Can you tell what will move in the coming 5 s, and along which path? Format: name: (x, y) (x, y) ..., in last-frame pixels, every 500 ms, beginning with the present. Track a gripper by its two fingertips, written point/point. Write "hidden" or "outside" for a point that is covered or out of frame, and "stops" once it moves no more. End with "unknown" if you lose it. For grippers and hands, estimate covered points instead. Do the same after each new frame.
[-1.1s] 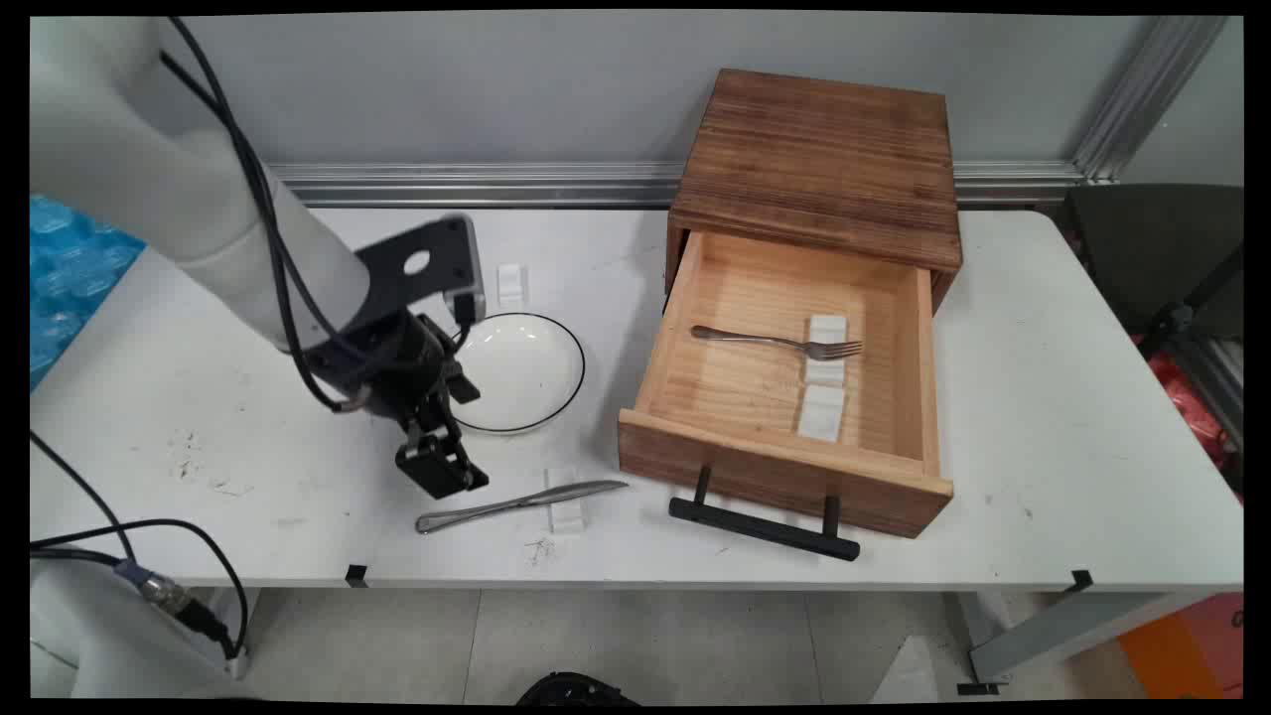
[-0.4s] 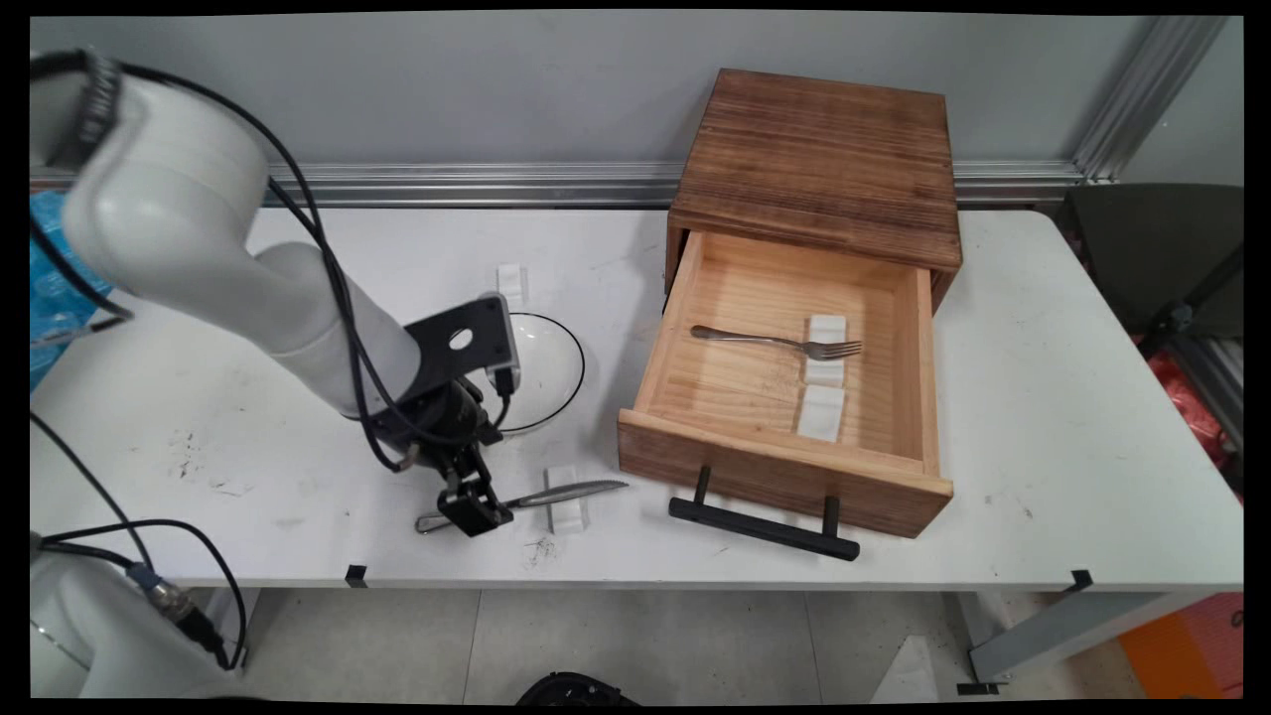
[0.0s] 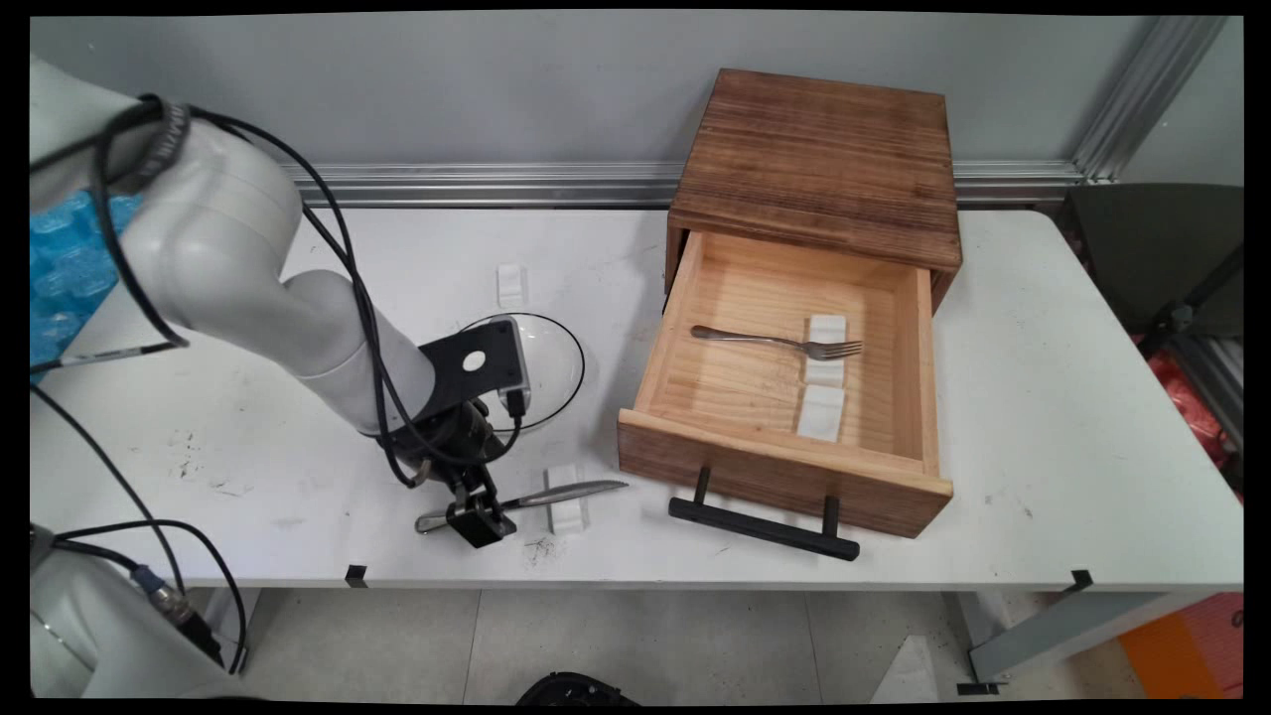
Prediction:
silver table knife: (520, 503) (520, 503) (519, 504) (517, 505) (515, 506) (495, 487) (472, 465) (457, 441) (542, 376) (628, 312) (733, 313)
black robot gripper: (506, 530)/(495, 487) (511, 534)/(499, 490) (511, 529)/(501, 494) (510, 523)/(503, 498) (509, 517)/(504, 502) (489, 497)/(485, 482) (466, 475)/(463, 459) (450, 451)/(448, 433) (532, 389)/(529, 370) (614, 328)/(610, 308) (719, 326)/(718, 308)

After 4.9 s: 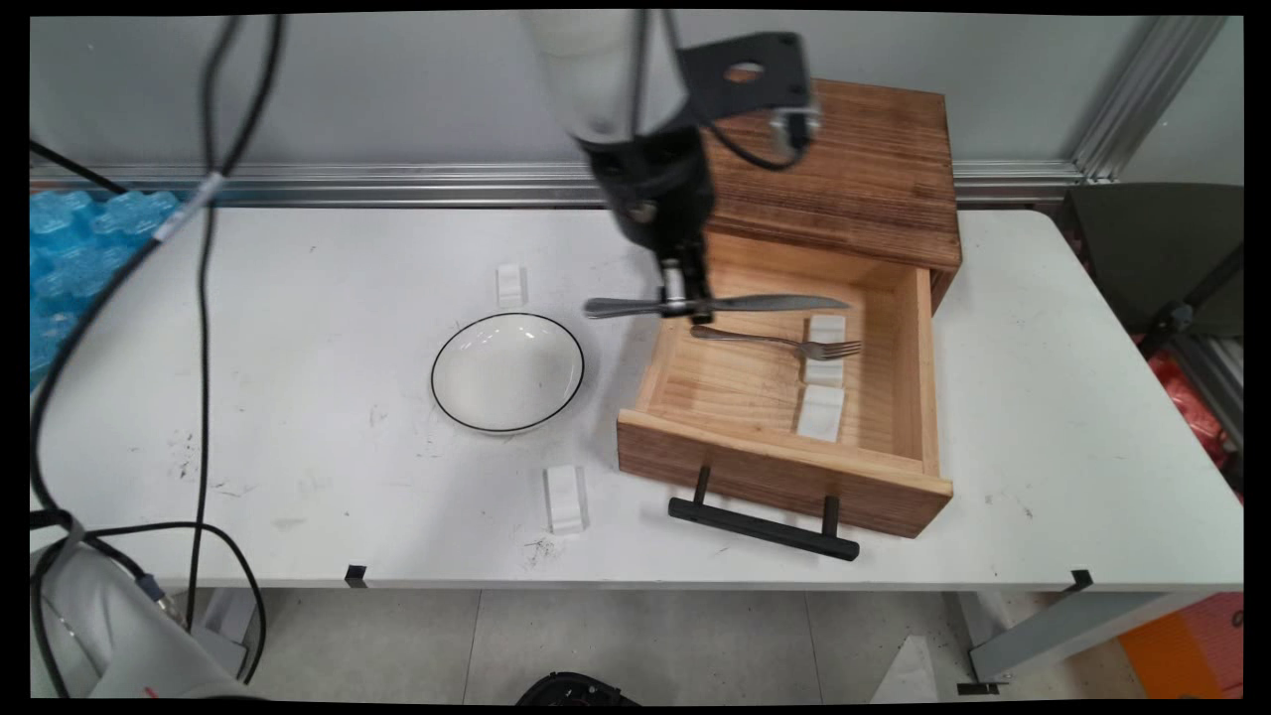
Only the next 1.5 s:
silver table knife: (717, 304) (776, 338) (790, 371) (798, 392)
black robot gripper: (703, 318)/(701, 300) (760, 348)/(760, 330) (773, 379)/(773, 362) (777, 400)/(777, 384)

